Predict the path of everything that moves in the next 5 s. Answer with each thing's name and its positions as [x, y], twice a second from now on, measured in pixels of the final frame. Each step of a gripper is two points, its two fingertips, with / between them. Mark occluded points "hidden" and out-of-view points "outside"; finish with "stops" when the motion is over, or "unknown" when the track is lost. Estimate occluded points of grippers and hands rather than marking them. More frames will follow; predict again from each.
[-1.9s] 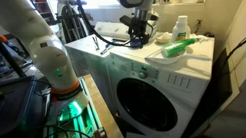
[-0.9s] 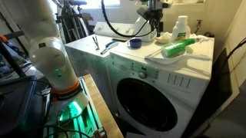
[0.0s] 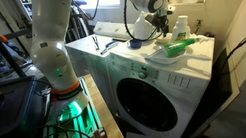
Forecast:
crumpled white tissue: [165, 36] [165, 36] [165, 36] [166, 36] [168, 32] [173, 28] [173, 29] [172, 32] [171, 34] stops
gripper: [164, 37]/[158, 33] [166, 37]/[160, 33] [166, 38]/[161, 36] [164, 37]/[164, 37] [166, 31]/[166, 31] [171, 24]/[171, 23] [177, 24]/[177, 24] [176, 27]/[172, 25] [173, 28]/[167, 24] [166, 34]/[163, 29] [164, 42]/[162, 37]

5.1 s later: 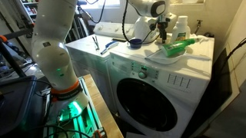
beige bowl: [163, 39] [163, 39] [161, 39] [157, 40] [153, 42] [150, 44] [149, 45] stops
gripper: [163, 43]/[161, 38] [161, 45]/[160, 42] [159, 44]/[158, 43] [158, 43]/[158, 43] [154, 44]/[154, 44] [152, 45]/[152, 45] [153, 50]/[151, 47] [151, 50]/[148, 45] [150, 50]/[148, 48] [150, 48]/[149, 48] [152, 46]/[151, 45]

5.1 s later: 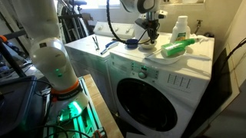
beige bowl: [148, 44] [148, 44] [148, 44] [147, 44] [147, 43] [147, 41] [147, 40] [147, 40] [147, 40] [147, 39] [146, 36]
gripper: [153, 44]/[152, 44] [157, 44]/[153, 41] [159, 46]/[150, 42] [158, 48]/[151, 45] [156, 47]/[153, 46] [155, 44]/[154, 44] [154, 43]/[153, 43] [155, 41]/[154, 41] [155, 42]/[154, 42] [155, 40]/[154, 40] [155, 35]/[154, 35]

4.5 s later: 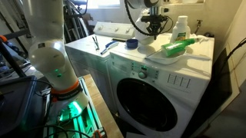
beige bowl: [147, 39] [146, 36] [145, 34] [144, 33] [142, 33] [141, 32] stops
gripper: [155, 40]/[154, 40] [155, 36]/[154, 36] [153, 31]/[152, 31] [150, 32]/[149, 32] [149, 30]/[148, 30] [147, 28]/[146, 29] [146, 26]/[145, 27] stops

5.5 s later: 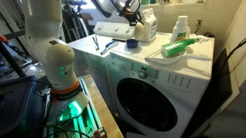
beige bowl: [139, 31] [138, 31] [137, 31] [138, 30] [140, 30] [143, 30] [147, 35] [147, 40] [147, 43] [148, 46] [149, 46]
gripper: [144, 24]/[143, 25] [143, 25]/[142, 26] [142, 23]/[142, 24] [142, 23]/[142, 24] [146, 22]/[145, 23] [151, 25]/[150, 25] [156, 32]/[155, 32] [156, 39]/[155, 39] [153, 45]/[152, 44] [156, 47]/[151, 44] [154, 42]/[147, 39]

